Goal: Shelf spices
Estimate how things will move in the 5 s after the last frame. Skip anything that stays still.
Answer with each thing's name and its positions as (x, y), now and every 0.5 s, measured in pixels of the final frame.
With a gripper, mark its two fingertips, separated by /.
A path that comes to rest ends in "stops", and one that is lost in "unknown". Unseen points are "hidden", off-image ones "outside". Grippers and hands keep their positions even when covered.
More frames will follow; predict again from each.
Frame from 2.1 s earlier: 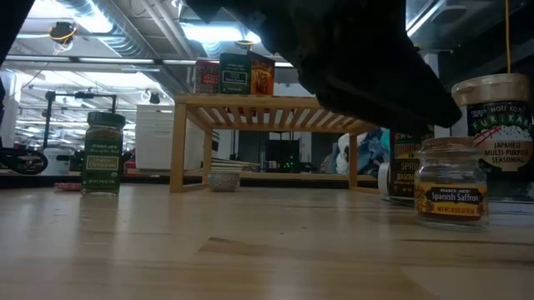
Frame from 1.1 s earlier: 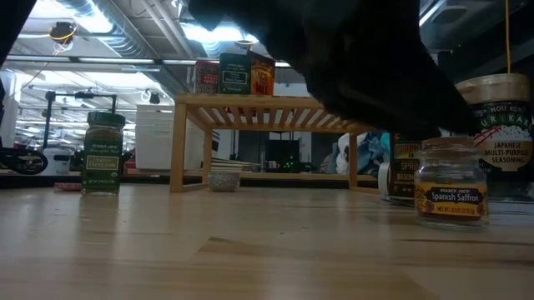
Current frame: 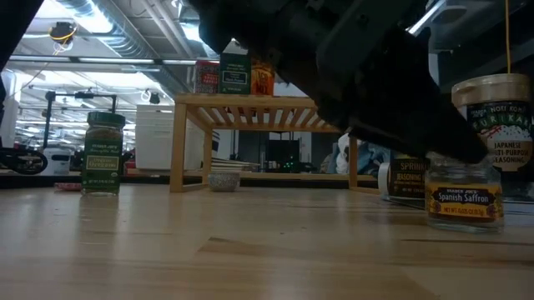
Spanish saffron glass jar: (464, 185) (464, 185) (464, 185) (457, 180) (438, 168) (352, 85) (310, 48) (296, 43) (290, 61) (284, 78) (283, 82)
robot's left gripper: (446, 158)/(479, 158) (451, 156)/(487, 155) (462, 178)/(502, 183) (471, 178)/(498, 181) (454, 166)/(479, 167) (358, 77)/(367, 71) (313, 37)/(319, 32) (297, 41)/(304, 36) (286, 62)/(292, 58) (286, 79)/(293, 75) (284, 80)/(292, 76)

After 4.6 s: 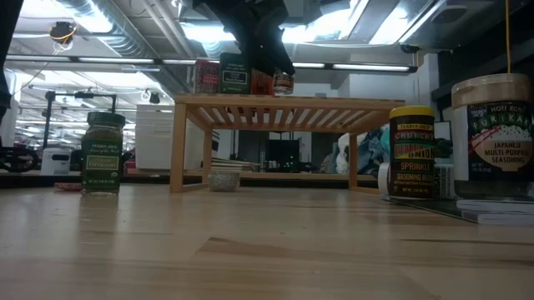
robot's left gripper: (285, 80)/(292, 76) (284, 80)/(292, 76) (284, 81)/(292, 76) (284, 81)/(292, 76) (284, 81)/(292, 76) (285, 81)/(293, 76) (286, 80)/(294, 75) (285, 81)/(294, 75) (285, 81)/(293, 75) (284, 81)/(293, 75) (287, 52)/(295, 48)

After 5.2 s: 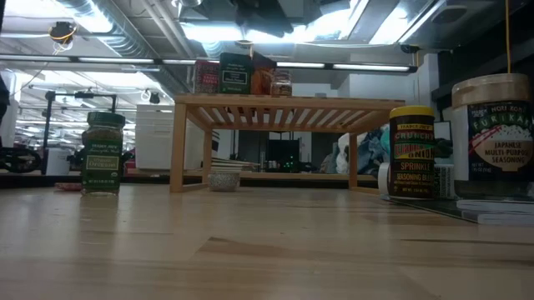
robot's left gripper: (284, 35)/(292, 31) outside (167, 10)/outside outside outside (23, 72)/(9, 64) (41, 116)/(35, 113) (67, 133)/(68, 135) (80, 139)/(81, 141) stops

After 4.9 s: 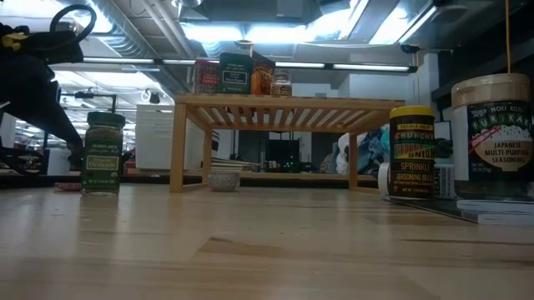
green oregano jar: (103, 154) (115, 155) (122, 155) (123, 155) (123, 155) (123, 155) (123, 155) (123, 155) (130, 154) stops
robot's left gripper: (82, 138)/(83, 140) (104, 135)/(105, 136) (118, 135)/(118, 135) (116, 133)/(115, 133) (118, 120)/(117, 115) (113, 123)/(111, 121) (109, 127)/(107, 124) (112, 124)/(110, 121) (121, 117)/(117, 110) (115, 122)/(110, 117) (116, 129)/(117, 130)
robot's right gripper: outside (395, 23)/(383, 41) (357, 25)/(348, 42) (310, 43)/(305, 58) (287, 43)/(287, 57) (269, 60)/(270, 72) (207, 79)/(211, 89) (171, 101)/(177, 109) (169, 101)/(176, 109) (171, 104)/(178, 111) (162, 114)/(170, 120)

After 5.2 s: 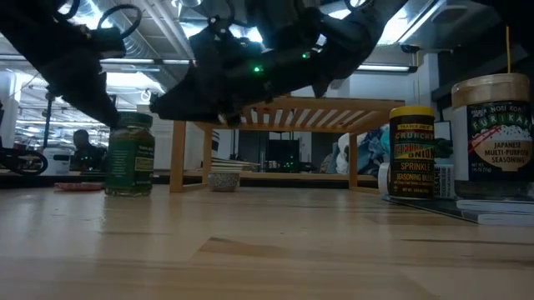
green oregano jar: (131, 154) (139, 154) (125, 165) (104, 178) (98, 180) (98, 180) (101, 180) (99, 173) (93, 161) (86, 149) (84, 147)
robot's left gripper: (126, 128)/(128, 128) (139, 135)/(141, 136) (158, 134)/(161, 136) (158, 134)/(161, 137) (124, 145)/(125, 152) (74, 156)/(71, 159) (81, 166)/(78, 168) (85, 184)/(83, 187) (87, 187)/(85, 189) (86, 188)/(83, 189) (82, 190)/(79, 190)
robot's right gripper: (154, 109)/(162, 115) (143, 106)/(152, 113) (130, 96)/(140, 106) (133, 101)/(144, 109) (144, 132)/(154, 138) (148, 146)/(157, 152) (146, 156)/(157, 161) (135, 188)/(147, 191) (112, 157)/(125, 165) (79, 93)/(94, 106) (82, 98)/(97, 110)

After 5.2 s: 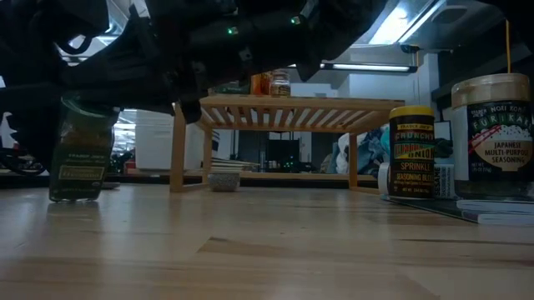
green oregano jar: (83, 147) (89, 147) (94, 148) (94, 148) (98, 149) (101, 149) (107, 150) stops
robot's left gripper: (80, 190)/(78, 190) (80, 189)/(80, 190) (87, 187)/(87, 187) (89, 177)/(89, 177) (89, 174)/(89, 174) (97, 171)/(97, 171) (94, 173)/(94, 173) (73, 178)/(73, 178) (82, 158)/(82, 158) (80, 126)/(80, 126) (74, 121)/(74, 121)
robot's right gripper: (81, 96)/(96, 108) (85, 90)/(100, 102) (92, 94)/(106, 105) (92, 91)/(106, 101) (94, 92)/(108, 102) (93, 88)/(108, 99) (93, 87)/(107, 98) (101, 67)/(113, 79) (174, 67)/(180, 76) (236, 128)/(238, 132) (312, 205)/(310, 203)

